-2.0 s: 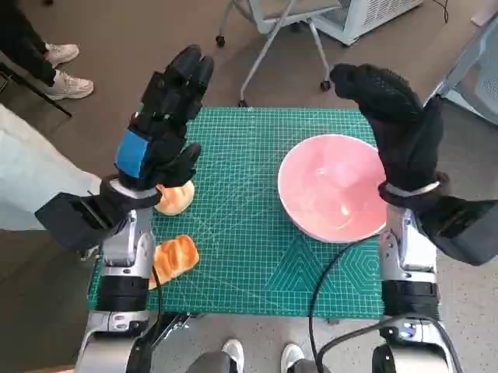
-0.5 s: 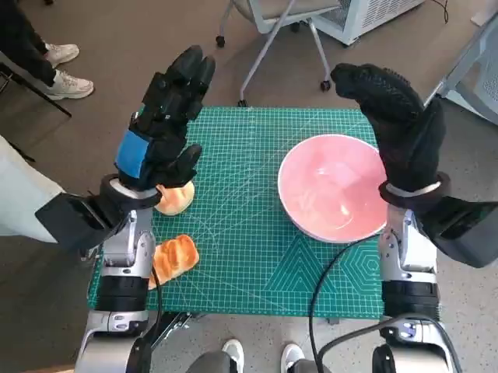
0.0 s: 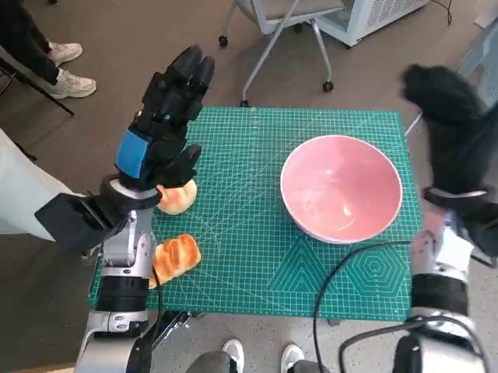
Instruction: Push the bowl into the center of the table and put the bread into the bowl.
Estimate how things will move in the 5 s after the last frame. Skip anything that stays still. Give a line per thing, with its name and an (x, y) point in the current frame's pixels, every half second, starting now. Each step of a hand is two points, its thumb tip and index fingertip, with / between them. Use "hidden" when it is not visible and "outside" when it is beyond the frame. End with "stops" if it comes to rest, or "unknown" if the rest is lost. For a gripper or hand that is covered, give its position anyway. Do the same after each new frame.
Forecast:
pink bowl: (338, 189) (338, 189) (338, 189) (331, 185) (313, 183) (286, 184) (273, 188) stops
hand on the left: (197, 148)/(210, 60) (195, 149)/(209, 61) (191, 149)/(205, 60) (180, 153)/(193, 64) (166, 158)/(176, 68) (155, 163)/(160, 73) (149, 168)/(149, 78) (149, 169)/(149, 80) (156, 169)/(159, 81) (169, 161)/(176, 66) (184, 157)/(196, 53)
hand on the right: (496, 105)/(408, 72) (496, 113)/(479, 96) (481, 136)/(447, 126) (448, 143)/(412, 135) (416, 142)/(380, 135) (392, 137)/(354, 129) (376, 130)/(337, 124) (378, 114)/(337, 107) (395, 89)/(342, 77) (408, 97)/(319, 72) (412, 109)/(310, 82)

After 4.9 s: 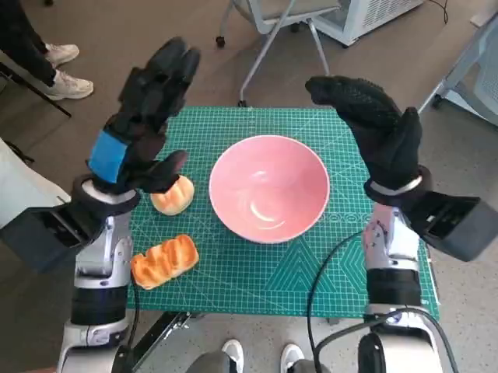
long bread loaf: (165, 262) (165, 262) (165, 262) (165, 262) (165, 262) (165, 262) (165, 262) (165, 262) (165, 260) (164, 255) (163, 250)
hand on the left: (183, 154)/(195, 51) (188, 172)/(202, 64) (153, 213)/(173, 118) (148, 267)/(180, 186) (151, 274)/(180, 201) (154, 282)/(181, 217) (157, 284)/(180, 228) (163, 281)/(185, 233) (163, 274)/(191, 232) (161, 272)/(191, 232) (159, 270)/(191, 231)
hand on the right: (412, 109)/(310, 82) (413, 110)/(310, 82) (420, 108)/(315, 78) (428, 104)/(323, 75) (431, 102)/(324, 74) (433, 100)/(324, 72) (434, 99)/(324, 72) stops

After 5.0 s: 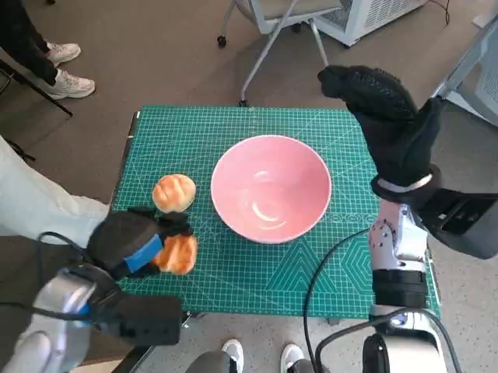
long bread loaf: (163, 250) (173, 215) (184, 180) (212, 151) (237, 144) (251, 158) (264, 181) (277, 204) stops
hand on the left: (159, 270)/(191, 231) (170, 238)/(205, 204) (182, 207)/(219, 178) (208, 174)/(244, 155) (231, 160)/(266, 145) (242, 163)/(280, 139) (249, 171)/(294, 132) (256, 179)/(307, 126) (217, 172)/(257, 106) (181, 170)/(210, 94) (155, 191)/(176, 116)
hand on the right: (437, 98)/(323, 73) (438, 98)/(325, 73) (439, 98)/(327, 73) (439, 98)/(328, 74) (441, 101)/(330, 76) (444, 104)/(334, 78) (447, 108)/(338, 79) (450, 113)/(342, 80) (448, 114)/(341, 81) (445, 113)/(338, 81) (439, 106)/(330, 79)

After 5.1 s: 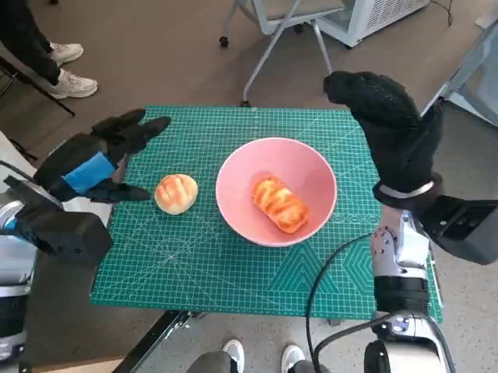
round bread bun: (173, 194) (173, 194) (173, 194) (173, 194) (173, 194) (172, 191) (166, 185) (166, 159) (198, 129) (252, 136) (260, 150)
hand on the left: (149, 195)/(170, 120) (164, 215)/(182, 154) (174, 218)/(190, 161) (175, 219)/(192, 166) (175, 218)/(195, 171) (170, 209)/(193, 177) (166, 203)/(187, 172) (168, 180)/(189, 142) (198, 153)/(223, 110) (244, 158)/(282, 120) (252, 172)/(290, 137)

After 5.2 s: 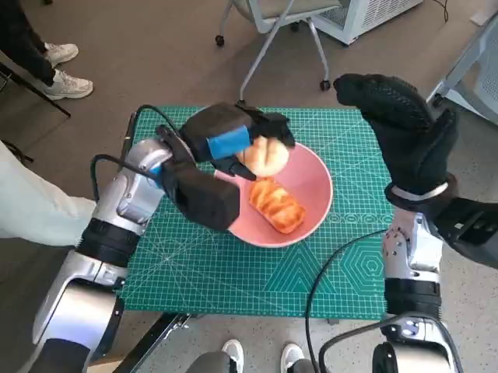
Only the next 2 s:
round bread bun: (264, 155) (282, 163) (294, 171) (296, 177) (299, 184)
hand on the left: (255, 178)/(293, 144) (259, 157)/(288, 100) (251, 142)/(273, 68) (226, 138)/(245, 52) (201, 134)/(217, 37)
hand on the right: (450, 110)/(338, 81) (449, 109)/(338, 80) (453, 106)/(340, 76) (463, 100)/(345, 67) (473, 93)/(350, 59)

